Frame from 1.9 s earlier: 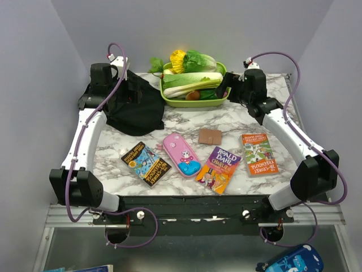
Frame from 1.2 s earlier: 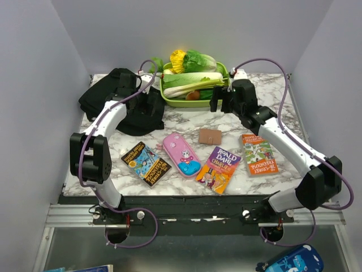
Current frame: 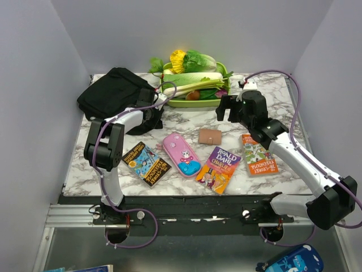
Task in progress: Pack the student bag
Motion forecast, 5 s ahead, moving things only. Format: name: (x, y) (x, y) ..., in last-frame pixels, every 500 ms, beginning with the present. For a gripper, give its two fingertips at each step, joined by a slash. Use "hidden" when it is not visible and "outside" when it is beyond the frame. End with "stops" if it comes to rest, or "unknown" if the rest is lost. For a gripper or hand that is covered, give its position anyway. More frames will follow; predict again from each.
black backpack: (120, 101) (122, 103) (125, 108) (133, 120) (141, 132) (143, 134) (145, 135) (147, 133) (146, 133) (145, 137) (147, 143)
robot's left gripper: (144, 118)/(153, 123) (146, 112)/(146, 112) (150, 117)/(150, 117) (148, 120)/(161, 134) (115, 131)/(132, 136) (112, 141)/(128, 146) (121, 144)/(121, 144) (119, 125)/(130, 129) (125, 118)/(137, 122) (134, 129)/(134, 129) (143, 144)/(143, 144)
robot's right gripper: (217, 109)/(236, 109) (217, 111)/(235, 111) (215, 113)/(232, 112) (200, 116)/(217, 113) (176, 125)/(191, 118) (173, 132)/(185, 126) (184, 136)/(184, 136) (186, 134)/(191, 131) (182, 125)/(189, 121) (186, 128)/(190, 126) (186, 127)/(190, 125)

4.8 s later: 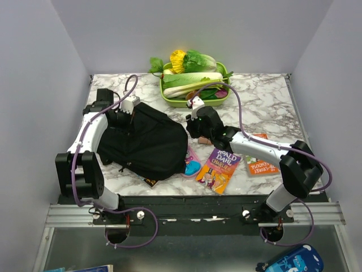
black backpack: (145, 141) (152, 148) (156, 152) stops
robot's left gripper: (136, 134)/(136, 134) (152, 151)/(154, 152) (144, 137)/(155, 144) (142, 125)/(155, 129) (145, 130)/(158, 132) (151, 132)/(161, 133) (144, 107)/(154, 118) (151, 121)/(150, 135) (156, 130)/(152, 139) (159, 127)/(154, 135) (157, 136)/(152, 143)
robot's right gripper: (187, 128)/(190, 126) (174, 119)/(181, 116) (162, 137)/(171, 132) (176, 148)/(184, 143) (176, 148)/(184, 143) (177, 148)/(184, 144) (178, 149)/(184, 145) stops

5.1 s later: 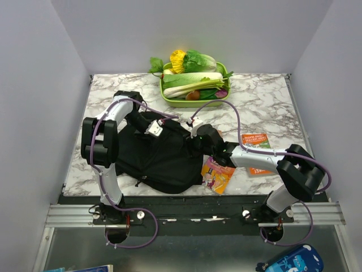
robot's left gripper: (156, 138)/(151, 144) (159, 135)/(153, 144) (157, 140)/(155, 143) (160, 134)/(160, 134) (156, 133)/(156, 133) (148, 146)/(148, 146) (147, 126)/(144, 141) (162, 124)/(153, 137) (161, 131)/(153, 141) (160, 136)/(157, 140) (160, 137)/(160, 137)

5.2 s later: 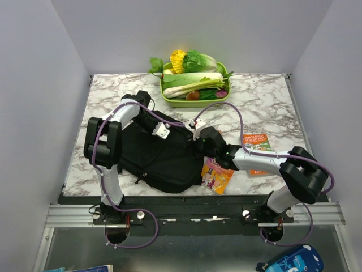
black backpack: (157, 152) (157, 153) (156, 155) (154, 158) (153, 159) (153, 159) (153, 159) (153, 159) (153, 159) (153, 157) (156, 150)
robot's left gripper: (160, 137)/(160, 137) (158, 136)/(158, 136) (152, 144)/(152, 144) (149, 147)/(149, 147) (150, 147)/(150, 147) (150, 147)/(150, 147) (150, 147)/(150, 147) (150, 147)/(150, 147) (150, 147)/(150, 147) (140, 152)/(140, 152) (125, 157)/(125, 157)
robot's right gripper: (184, 149)/(186, 148) (185, 150)/(187, 149) (186, 149)/(187, 149) (176, 141)/(182, 138) (163, 145)/(170, 140) (160, 142)/(167, 137) (163, 136)/(171, 132) (161, 140)/(168, 135) (163, 139)/(163, 139) (166, 136)/(166, 136) (170, 130)/(170, 130)

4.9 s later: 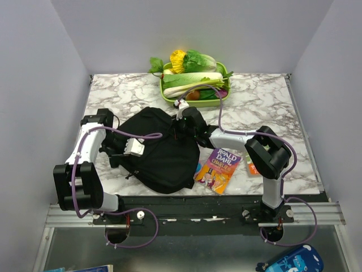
robot's left gripper: (126, 157)/(126, 157) (133, 130)/(133, 142) (148, 128)/(151, 137) (153, 135)/(157, 148) (157, 140)/(159, 153) (153, 127)/(158, 136) (145, 129)/(150, 137) (156, 141)/(159, 150) (160, 148)/(162, 156) (163, 139)/(163, 146) (143, 130)/(149, 136)
robot's right gripper: (170, 130)/(170, 130) (171, 125)/(179, 122) (177, 126)/(185, 123) (178, 129)/(186, 125) (179, 133)/(186, 130) (179, 135)/(187, 131) (180, 137)/(188, 134) (181, 139)/(188, 135) (181, 139)/(188, 136) (177, 136)/(184, 131) (160, 144)/(162, 129)

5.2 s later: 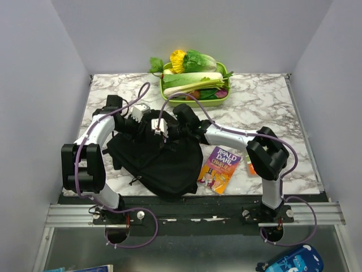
robot's left gripper: (140, 137)/(147, 142) (139, 142)/(146, 148) (149, 145)/(156, 153) (152, 146)/(158, 153) (155, 148)/(155, 148) (159, 141)/(161, 144) (162, 141)/(169, 150) (162, 143)/(164, 147) (162, 136)/(162, 136) (159, 135)/(159, 135) (158, 134)/(158, 134)
robot's right gripper: (159, 150)/(158, 134) (162, 154)/(159, 139) (162, 152)/(162, 152) (164, 155)/(164, 155) (165, 155)/(165, 155) (167, 156)/(167, 156) (167, 156)/(167, 156) (167, 156)/(167, 156) (167, 154)/(167, 154) (174, 132)/(186, 117) (206, 119)/(222, 116)

